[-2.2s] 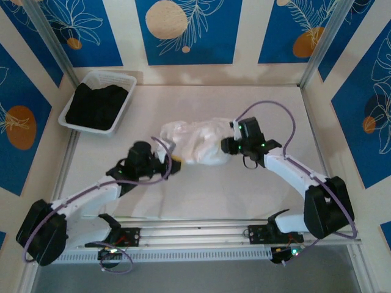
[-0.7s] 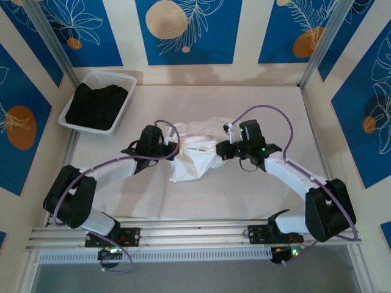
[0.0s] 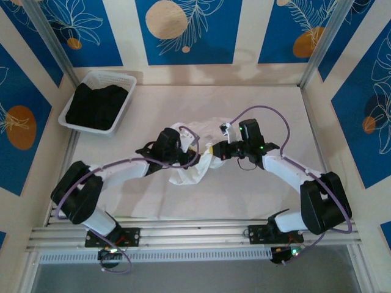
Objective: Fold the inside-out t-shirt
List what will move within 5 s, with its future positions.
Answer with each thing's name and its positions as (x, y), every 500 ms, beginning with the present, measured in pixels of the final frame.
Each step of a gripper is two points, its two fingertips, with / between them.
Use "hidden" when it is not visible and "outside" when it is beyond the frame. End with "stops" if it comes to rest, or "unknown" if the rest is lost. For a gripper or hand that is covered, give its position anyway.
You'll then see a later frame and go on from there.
robot's left gripper: (196, 153)/(200, 156) (197, 151)/(202, 153) (205, 150)/(205, 150) (201, 151)/(201, 151) (199, 150)/(199, 150) (197, 148)/(197, 148) (196, 148)/(196, 148) (180, 132)/(180, 132) (185, 142)/(189, 145) (201, 151)/(212, 161) (198, 145)/(205, 149)
robot's right gripper: (211, 149)/(211, 149) (213, 151)/(213, 151) (214, 151)/(215, 151) (216, 149)/(217, 149) (217, 148)/(224, 146) (209, 157)/(217, 151) (211, 155)/(215, 152) (218, 134)/(218, 134) (213, 138)/(214, 138) stops

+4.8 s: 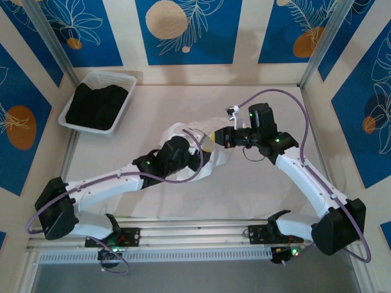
robot's left gripper: (199, 145)/(208, 151) (190, 142)/(193, 143) (191, 145)/(191, 145) (196, 159)/(196, 159) (195, 161)/(195, 161) (186, 149)/(186, 149) (193, 166)/(193, 166) (212, 172)/(219, 182) (216, 168)/(216, 168) (182, 154)/(182, 154) (171, 160)/(180, 160)
robot's right gripper: (211, 136)/(212, 136) (216, 135)/(216, 135) (219, 135)/(219, 135) (222, 140)/(222, 140) (232, 145)/(232, 145) (231, 146)/(231, 146) (228, 145)/(229, 145) (228, 143)/(228, 143) (228, 142)/(229, 142) (215, 142)/(215, 142) (204, 144)/(205, 144)

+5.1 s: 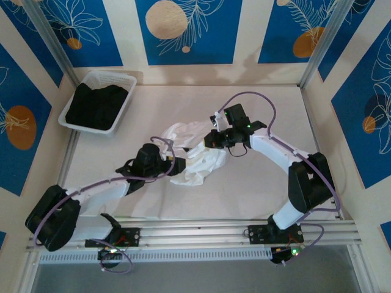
robot's left gripper: (173, 159)/(184, 160) (174, 153)/(183, 155) (177, 152)/(177, 152) (204, 181)/(204, 181) (212, 180)/(217, 189) (203, 177)/(210, 188) (229, 189)/(229, 203) (233, 196)/(233, 197) (202, 168)/(202, 168) (164, 148)/(164, 148) (147, 136)/(147, 136)
robot's right gripper: (204, 143)/(204, 143) (204, 143)/(205, 143) (210, 138)/(211, 138) (229, 148)/(229, 148) (243, 163)/(249, 163) (236, 159)/(243, 160) (246, 149)/(252, 152) (247, 148)/(253, 151) (242, 144)/(250, 147) (229, 130)/(238, 131) (236, 127)/(236, 127)

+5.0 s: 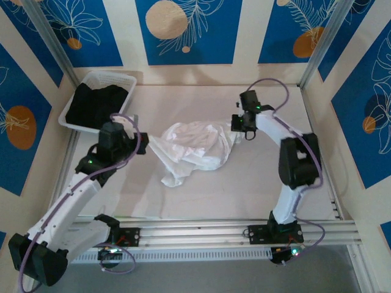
white t-shirt: (194, 147) (195, 147) (200, 153) (200, 153) (205, 136) (191, 125) (184, 135) (176, 145) (172, 149) stops
robot's left gripper: (146, 135)/(146, 135) (128, 128)/(128, 128) (135, 146)/(135, 146) (135, 147)/(135, 147) (121, 124)/(121, 124) (90, 95)/(90, 95) (97, 130)/(97, 130) (100, 131)/(100, 131) stops
robot's right gripper: (236, 127)/(237, 127) (242, 154)/(251, 155) (205, 133)/(216, 131) (204, 131)/(205, 131) (233, 83)/(233, 83) (242, 91)/(243, 92) (224, 169)/(229, 169) (228, 175)/(237, 177) (224, 171)/(232, 173) (213, 156)/(217, 157) (219, 160)/(228, 160)

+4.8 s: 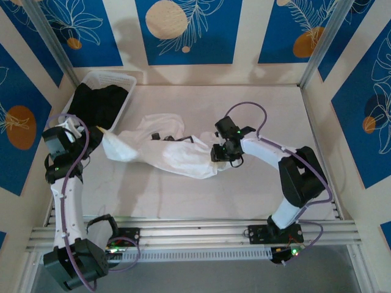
white t-shirt: (170, 148) (173, 150) (173, 150) (172, 148) (172, 143) (173, 134) (173, 125) (173, 114) (165, 126) (168, 135) (169, 137)
robot's left gripper: (101, 130)/(101, 130) (101, 130)/(101, 130) (102, 130)/(102, 130) (102, 129)/(102, 129) (102, 129)/(102, 129) (64, 83)/(64, 83) (82, 59)/(82, 59) (92, 62)/(92, 62) (86, 79)/(86, 79) (99, 89)/(99, 89) (101, 91)/(101, 91)
robot's right gripper: (215, 158)/(222, 158) (226, 168)/(235, 169) (227, 175)/(235, 177) (225, 172)/(227, 172) (237, 149)/(237, 149) (282, 97)/(283, 97) (277, 76)/(278, 76) (252, 85)/(252, 85) (221, 148)/(222, 148) (196, 144)/(202, 144) (210, 154)/(216, 153)

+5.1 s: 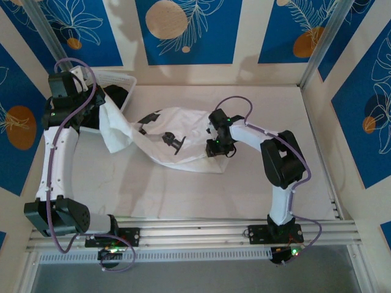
white t-shirt: (169, 137) (169, 137) (170, 136) (170, 137) (170, 137) (170, 136) (166, 125) (172, 135) (177, 139) (176, 96) (174, 130)
robot's left gripper: (101, 91)/(101, 91) (101, 90)/(101, 90) (101, 90)/(101, 90) (103, 94)/(103, 94) (104, 99)/(104, 99) (103, 106)/(103, 106) (82, 91)/(82, 91) (32, 74)/(32, 74) (96, 54)/(96, 54) (63, 46)/(63, 46) (33, 32)/(33, 32)
robot's right gripper: (210, 155)/(216, 154) (212, 155)/(212, 155) (228, 157)/(228, 157) (216, 155)/(223, 154) (218, 148)/(219, 148) (223, 140)/(224, 140) (252, 108)/(252, 108) (317, 104)/(318, 104) (279, 76)/(280, 76) (300, 82)/(301, 82) (325, 84)/(326, 84)

